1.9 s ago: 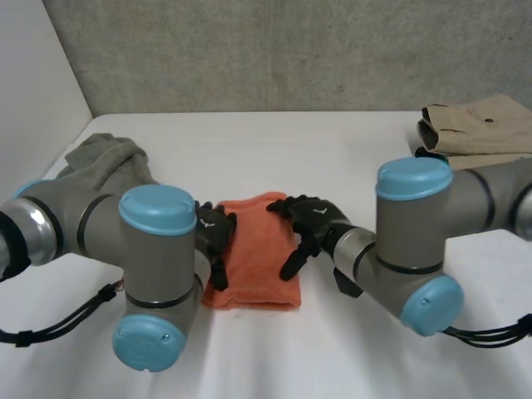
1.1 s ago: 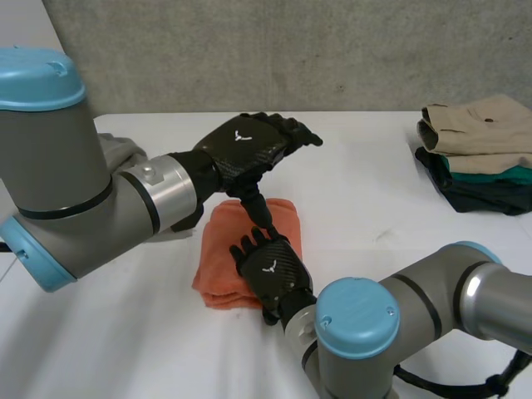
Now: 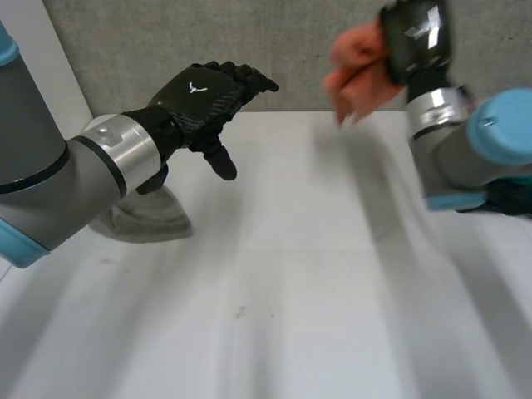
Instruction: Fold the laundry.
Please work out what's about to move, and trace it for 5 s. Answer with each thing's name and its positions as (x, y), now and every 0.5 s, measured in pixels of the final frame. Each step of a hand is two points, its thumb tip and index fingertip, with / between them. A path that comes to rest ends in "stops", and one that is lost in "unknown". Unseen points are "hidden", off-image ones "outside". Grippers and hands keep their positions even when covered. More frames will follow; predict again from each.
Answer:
orange towel: (381, 68) (495, 106) (494, 129) stops
grey towel: (116, 190) (116, 190) (116, 190) (116, 190) (116, 190) (116, 190) (116, 190) (116, 190) (160, 206) (204, 221) (239, 234)
left robot hand: (230, 176)/(277, 88) (244, 189)/(293, 100) (200, 201)/(243, 126) (77, 224)/(104, 185) (178, 116)/(181, 93) (75, 199)/(96, 145) (86, 184)/(103, 127) (98, 170)/(109, 109) (162, 201)/(183, 136) (226, 233)/(257, 164) (275, 263)/(313, 193)
right robot hand: (394, 76)/(382, 29) (514, 103)/(509, 65) outside (359, 244)/(314, 174) (382, 253)/(341, 181) (383, 255)/(343, 185) (392, 252)/(353, 181) (400, 249)/(364, 178) (406, 246)/(373, 175) (412, 244)/(382, 173) (413, 249)/(385, 177)

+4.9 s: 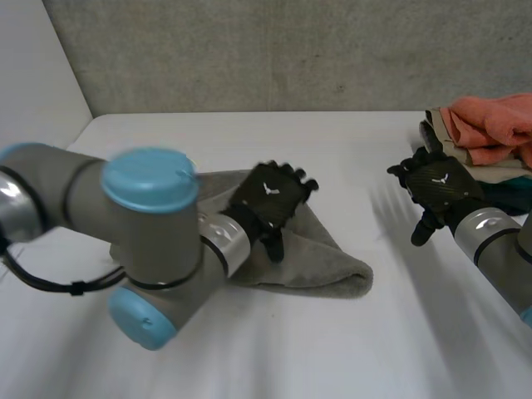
grey towel: (239, 234) (239, 234) (237, 230) (244, 202) (276, 216) (281, 227) (258, 211) (254, 221) (254, 224) (246, 197) (227, 170)
left robot hand: (277, 259)/(316, 185) (267, 279)/(300, 222) (263, 232)/(287, 190) (247, 146)/(272, 103) (198, 167)/(220, 126) (171, 228)/(192, 188) (170, 268)/(196, 224) (187, 265)/(208, 211) (186, 267)/(203, 229) (164, 196)/(178, 163) (135, 117)/(147, 81)
right robot hand: (416, 243)/(389, 170) (399, 275)/(368, 204) (375, 285)/(357, 214) (347, 238)/(346, 186) (349, 211)/(335, 172) (353, 229)/(326, 191) (343, 257)/(315, 219) (340, 272)/(311, 232) (342, 274)/(312, 232) (370, 248)/(338, 191) (370, 220)/(347, 168)

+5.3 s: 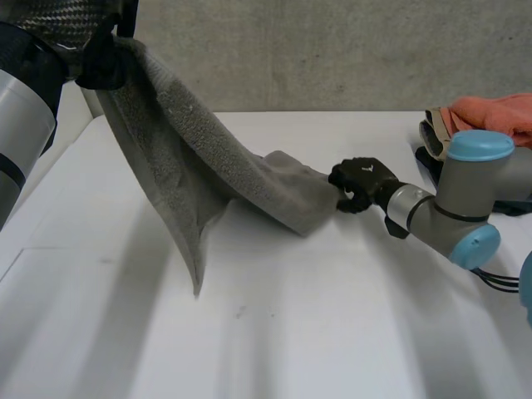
grey towel: (206, 161) (239, 114) (272, 68) (271, 139) (291, 212) (291, 210) (290, 210) (291, 218) (294, 235) (294, 239) (301, 247)
left robot hand: (116, 81)/(126, 40) outside outside (116, 128)/(124, 100) (122, 195)/(133, 164) (115, 187)/(125, 155) (86, 169)/(96, 136) (92, 170)/(103, 139) (137, 196)/(156, 154) (153, 215)/(181, 144) (147, 214)/(175, 135)
right robot hand: (340, 206)/(332, 181) outside outside (405, 163)/(383, 128) (397, 229)/(362, 175) (421, 243)/(385, 201) (487, 206)/(455, 167) (500, 192)/(473, 157) (454, 218)/(432, 179) (456, 260)/(434, 219) (423, 248)/(396, 210)

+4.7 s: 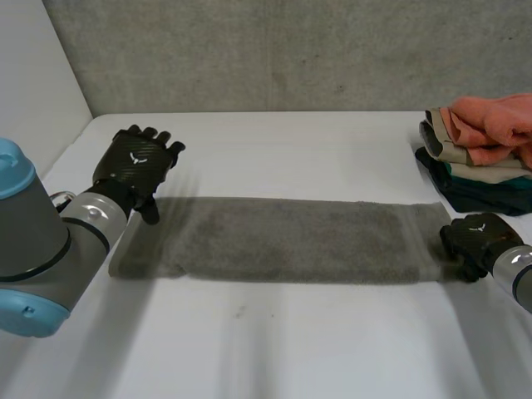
grey towel: (294, 239) (306, 252) (291, 257) (287, 259) (263, 263) (269, 265) (269, 266) (267, 266) (259, 251) (264, 213) (404, 53)
left robot hand: (153, 221)/(183, 146) (143, 209)/(170, 127) (142, 212)/(168, 126) (151, 217)/(179, 129) (155, 216)/(183, 126) (254, 234)/(271, 146) (233, 263)/(255, 184) (267, 231)/(317, 149) (277, 222)/(331, 138) (260, 202)/(311, 112) (235, 160)/(285, 58)
right robot hand: (465, 278)/(446, 248) (395, 228)/(363, 185) (330, 242)/(288, 183) (341, 250)/(308, 201) (230, 324)/(187, 281) (313, 264)/(286, 185) (317, 272)/(285, 200) (297, 317)/(258, 239) (282, 282)/(251, 228) (285, 227)/(261, 184) (427, 76)/(412, 36)

